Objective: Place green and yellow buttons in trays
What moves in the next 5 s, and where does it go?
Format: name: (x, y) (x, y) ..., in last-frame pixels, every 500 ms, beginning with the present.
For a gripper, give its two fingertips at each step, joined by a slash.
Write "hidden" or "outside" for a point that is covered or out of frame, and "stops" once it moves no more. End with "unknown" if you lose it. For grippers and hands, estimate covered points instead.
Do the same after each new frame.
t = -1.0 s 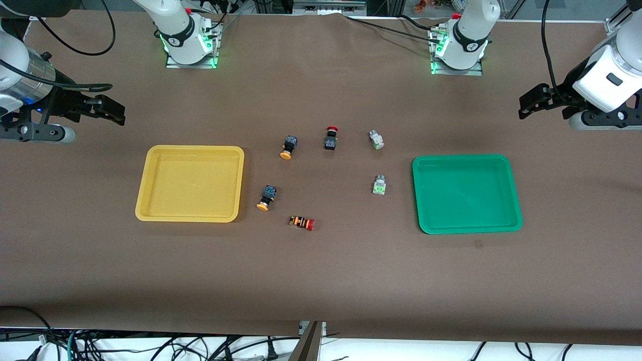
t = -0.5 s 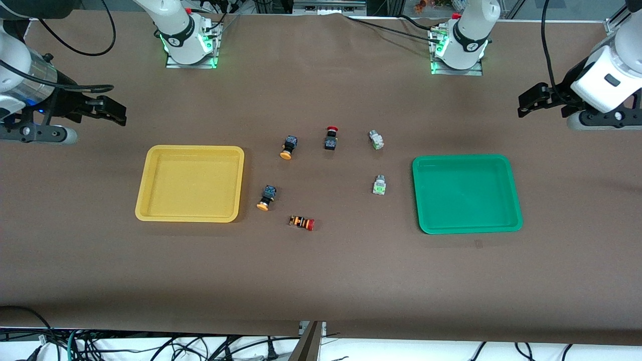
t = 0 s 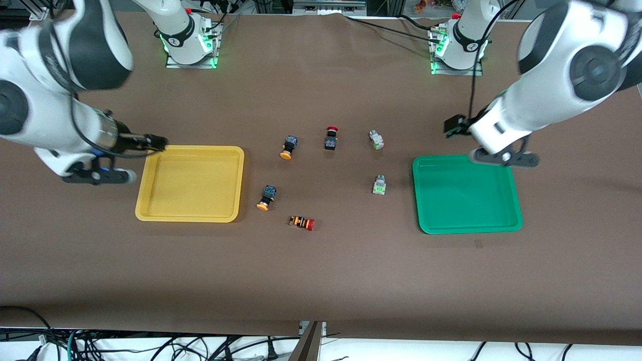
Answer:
yellow push button: (267, 198) (267, 198) (267, 198) (267, 198) (268, 198) hidden hidden hidden (173, 180) stops
yellow push button: (289, 147) (289, 147) (289, 147) (289, 147) (289, 147) (289, 147) (289, 147) (289, 147) (289, 147) (289, 147) (266, 156)
green push button: (379, 186) (379, 186) hidden hidden hidden hidden hidden (443, 191) stops
robot's left gripper: (449, 135)/(484, 138) (379, 170)/(407, 178) (369, 184)/(394, 191) (371, 187)/(387, 191) (393, 178)/(405, 181) (452, 190)/(464, 190) (434, 193)/(455, 193) (408, 161)/(436, 155) (366, 144)/(390, 137) (364, 140)/(384, 134) (374, 144)/(382, 141)
robot's right gripper: (124, 147)/(161, 148) (202, 177)/(232, 183) (243, 196)/(269, 204) (254, 197)/(278, 206) (260, 200)/(274, 204) (207, 194)/(217, 195) (167, 185)/(176, 185) (188, 178)/(214, 181) (259, 158)/(284, 165) (283, 151)/(302, 157) (279, 157)/(288, 160)

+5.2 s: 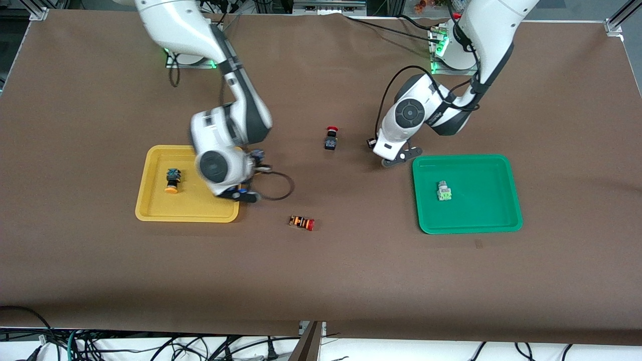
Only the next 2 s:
yellow push button: (255, 159) hidden hidden hidden (204, 182)
green push button: hidden (437, 154) (446, 167) (455, 180) (461, 190)
robot's left gripper: (378, 145)/(386, 142) (437, 162)/(447, 158) (461, 191)/(471, 189) (485, 190)/(515, 184) (536, 147)/(575, 144)
robot's right gripper: (251, 166)/(260, 168) (200, 182)/(216, 182) (160, 183)/(190, 183) (109, 159)/(146, 157) (71, 121)/(111, 117)

